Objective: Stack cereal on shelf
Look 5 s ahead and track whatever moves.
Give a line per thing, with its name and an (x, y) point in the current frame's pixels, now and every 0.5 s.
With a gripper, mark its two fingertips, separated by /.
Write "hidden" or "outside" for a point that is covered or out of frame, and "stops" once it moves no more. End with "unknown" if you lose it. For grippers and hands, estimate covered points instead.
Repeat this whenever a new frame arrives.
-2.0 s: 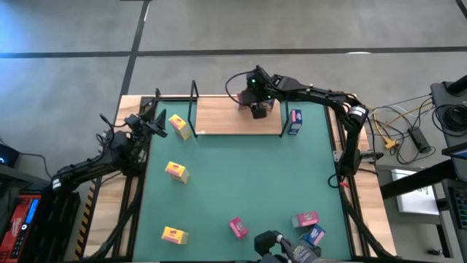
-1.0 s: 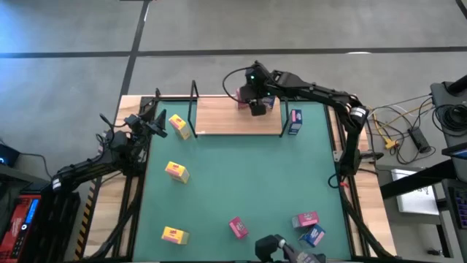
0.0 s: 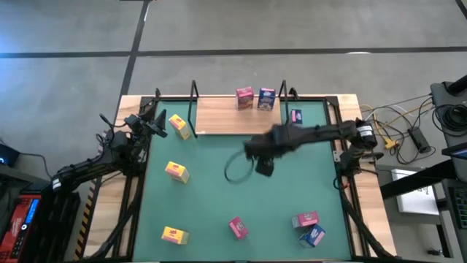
pink cereal box: (305, 220) (305, 220) hidden hidden hidden hidden hidden hidden (269, 148) (264, 137) (257, 125)
robot's right gripper: (265, 159)/(270, 145) (278, 198)/(283, 182) (298, 220)/(297, 203) (305, 227)/(303, 209) (306, 226)/(303, 208) (305, 225)/(302, 208) (303, 222)/(301, 211) (295, 208)/(292, 197) (275, 164)/(274, 154) (266, 143)/(265, 134) (257, 128)/(257, 119)

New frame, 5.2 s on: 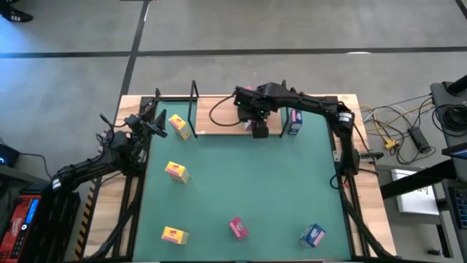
pink cereal box: (255, 121) (252, 117) (250, 113) (248, 112) stops
robot's right gripper: (256, 124)/(255, 115) (252, 120)/(250, 111) (248, 114)/(247, 106) (245, 114)/(244, 105) (245, 114)/(244, 105) (245, 114)/(244, 104) (244, 112)/(243, 101) (245, 111)/(244, 99) (247, 118)/(247, 105) (244, 141)/(248, 129) (248, 176)/(254, 165)

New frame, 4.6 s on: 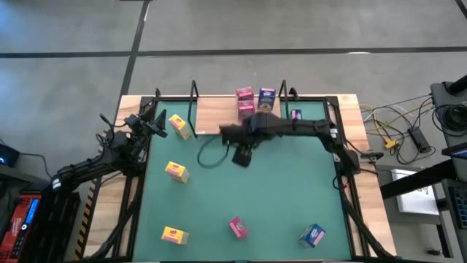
robot's right gripper: (244, 148)/(249, 137) (250, 183)/(257, 172) (270, 208)/(277, 198) (305, 234)/(306, 220) (322, 240)/(317, 226) (328, 247)/(319, 230) (331, 249)/(317, 229) (326, 243)/(312, 225) (314, 235)/(306, 223) (292, 212)/(289, 205) (272, 156)/(270, 148)

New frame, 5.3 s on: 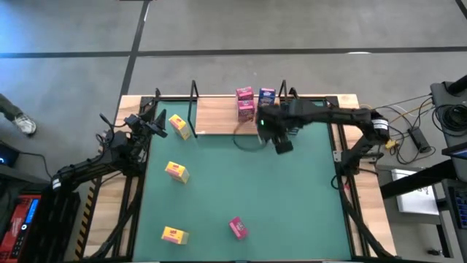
blue cereal box: (269, 132) (268, 114) stops
robot's right gripper: (272, 137)/(270, 129) (269, 117)/(269, 109) (268, 117)/(267, 108) (268, 117)/(267, 108) (271, 118)/(269, 108) (267, 113)/(266, 102) (270, 111)/(269, 99) (269, 110)/(272, 99) (261, 118)/(263, 105) (271, 121)/(275, 108) (281, 123)/(286, 112)

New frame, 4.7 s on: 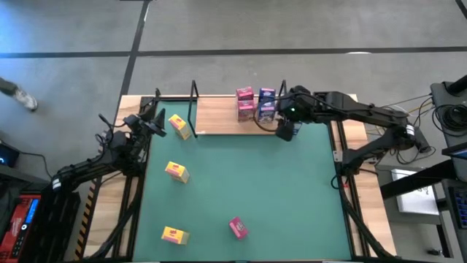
robot's left gripper: (156, 106)/(164, 109) (157, 106)/(164, 108) (158, 107)/(164, 109) (158, 106)/(164, 109) (166, 111)/(171, 116) (170, 114)/(178, 119) (166, 127)/(173, 135) (171, 132)/(180, 136) (180, 153)/(185, 164) (172, 164)/(173, 177) (176, 162)/(175, 175)

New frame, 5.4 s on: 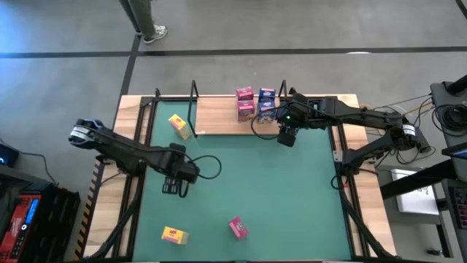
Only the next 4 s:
yellow cereal box: hidden hidden hidden (215, 116) (214, 112) (216, 105) (216, 100) stops
robot's left gripper: (179, 166)/(178, 176) (190, 165)/(189, 171) (208, 142)/(208, 149) (211, 117)/(211, 123) (212, 107)/(213, 112) (215, 100)/(215, 106) (215, 94)/(216, 99) stops

